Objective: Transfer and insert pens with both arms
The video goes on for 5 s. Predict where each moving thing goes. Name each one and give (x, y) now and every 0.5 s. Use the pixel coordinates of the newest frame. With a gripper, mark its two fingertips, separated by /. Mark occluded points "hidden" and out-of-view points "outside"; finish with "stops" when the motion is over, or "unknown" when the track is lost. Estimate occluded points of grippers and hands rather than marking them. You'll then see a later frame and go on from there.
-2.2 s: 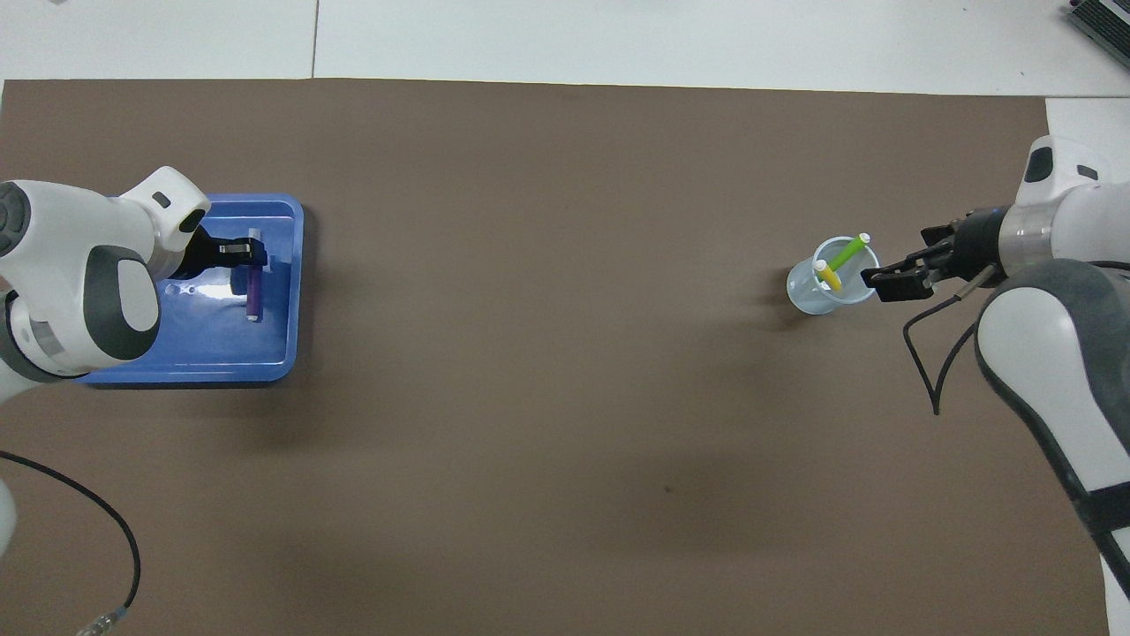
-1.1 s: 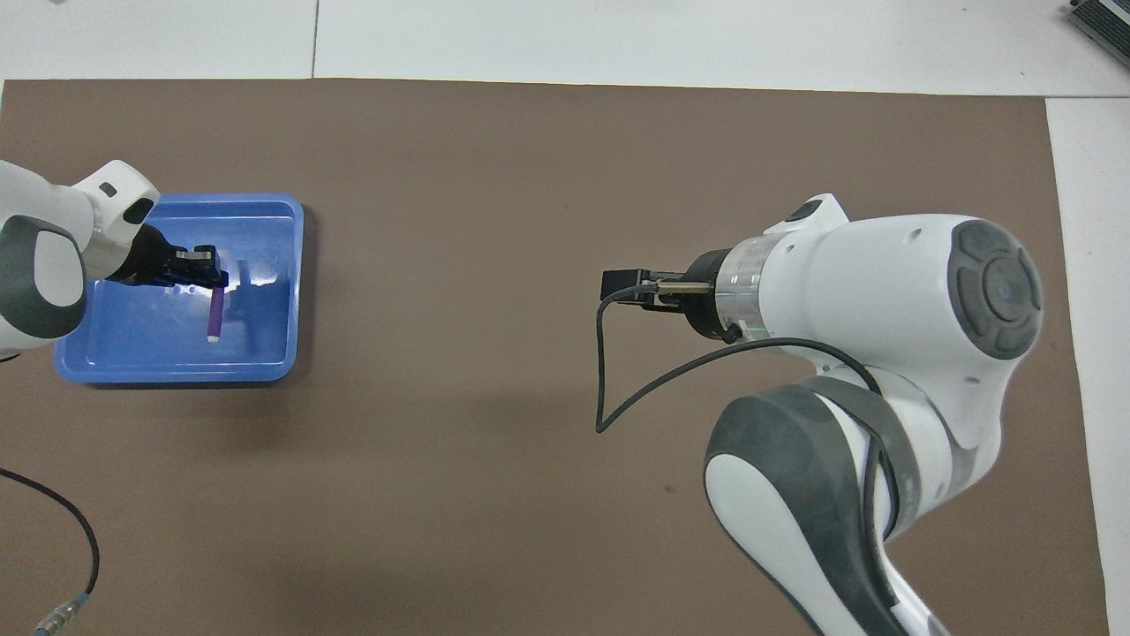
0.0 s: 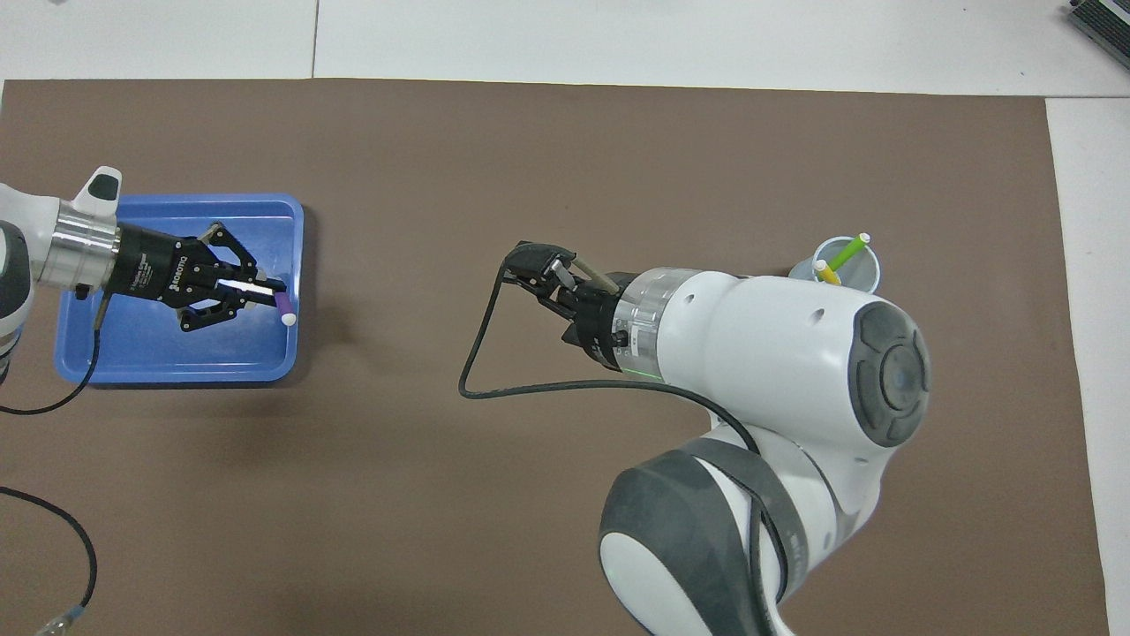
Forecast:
purple pen: (281, 297) (323, 279) (368, 265) (436, 272) (467, 271) (485, 267) (488, 267) (490, 267) (494, 268) stops
robot's left gripper: (279, 287)/(275, 298) (324, 271)/(321, 284) (373, 255)/(372, 268) (434, 264)/(432, 277) (462, 258)/(461, 271) (491, 261)/(490, 274) (489, 260)/(488, 273) (487, 259)/(486, 272) (488, 259)/(487, 272) (486, 256)/(485, 273) (476, 225)/(473, 299)
robot's right gripper: (567, 329)/(510, 274) (532, 326)/(483, 263) (533, 325)/(483, 264) (549, 317)/(488, 270) (557, 308)/(492, 279) (561, 287)/(495, 261) (554, 282)/(498, 265) (543, 276)/(502, 263) (530, 269)/(503, 261) (519, 259)/(505, 255) (517, 262)/(504, 258)

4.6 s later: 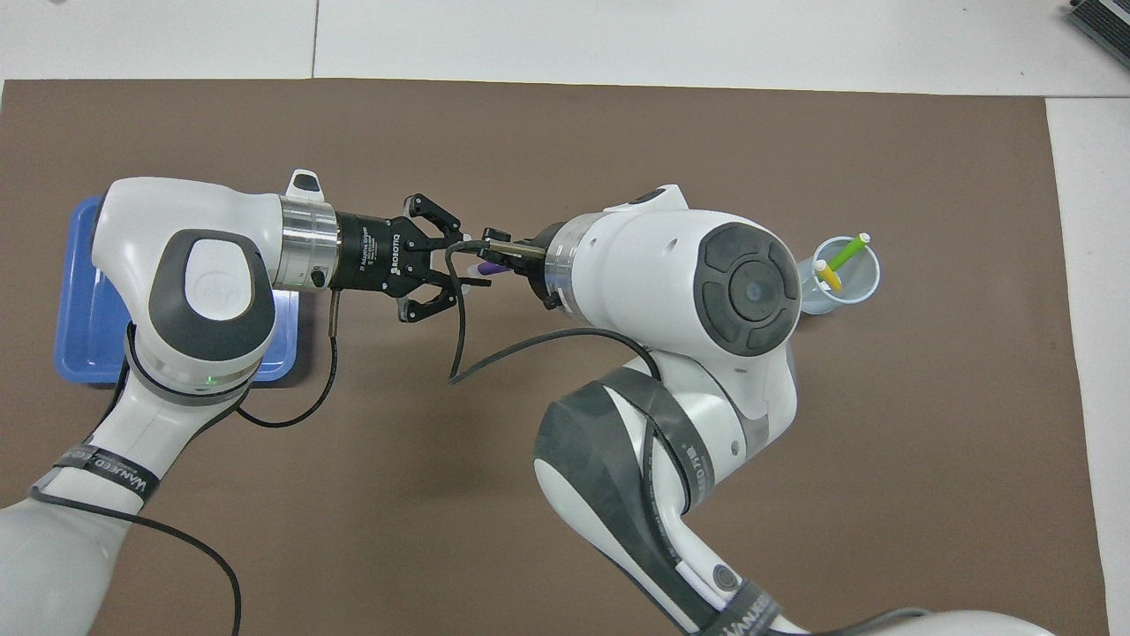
purple pen: (500, 267) (501, 267) (548, 282) (685, 280) (811, 273) (857, 269) (857, 270) (847, 276) (828, 284) stops
robot's left gripper: (485, 250)/(484, 279) (475, 223)/(472, 299) (459, 225)/(451, 301) (462, 226)/(452, 303) (460, 223)/(450, 301) (449, 230)/(434, 308) (429, 223)/(415, 300) (417, 232)/(397, 306) (393, 234)/(365, 303) (351, 236)/(302, 290) (282, 241)/(212, 268)
robot's right gripper: (518, 260)/(505, 256) (518, 263)/(504, 258) (563, 275)/(548, 273) (700, 267)/(686, 270) (848, 245)/(837, 254) (887, 245)/(878, 256) (891, 242)/(883, 253) (877, 253)/(869, 264) (888, 241)/(857, 283) (899, 232)/(856, 291) (920, 248)/(871, 305)

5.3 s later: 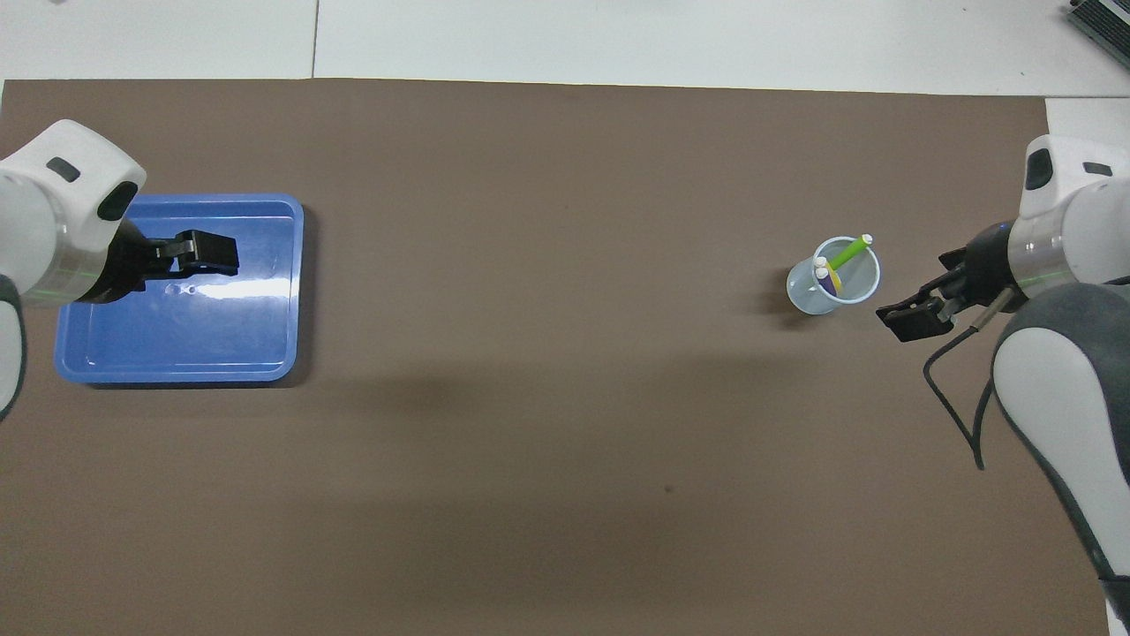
robot's left gripper: (227, 264)/(142, 279) (161, 318)/(59, 317) (134, 320)/(32, 319) (85, 330)/outside (96, 330)/outside stops
robot's right gripper: (942, 265)/(884, 315) (982, 283)/(913, 333) (1031, 329)/(947, 356) (1049, 362)/(954, 370) (1061, 375)/(963, 384) (1071, 377)/(971, 385) (1071, 377)/(972, 385) (1072, 377)/(973, 385) (1077, 377)/(978, 384) stops

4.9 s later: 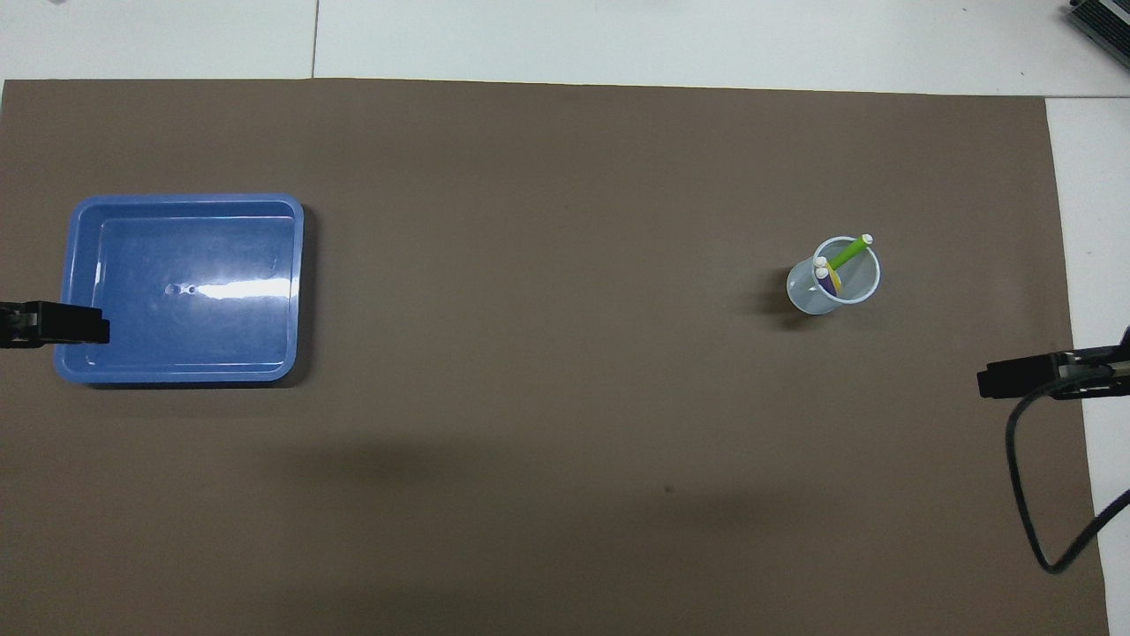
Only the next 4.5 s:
robot's right gripper: (1086, 379)/(986, 385) (1086, 379)/(986, 385) (1085, 379)/(986, 385) (1099, 344)/(1002, 347) (1110, 344)/(1015, 344) outside/(1045, 353) (1122, 353)/(1023, 355) (1125, 348)/(1024, 351) (1119, 333)/(1019, 336) (1114, 329)/(1014, 333)

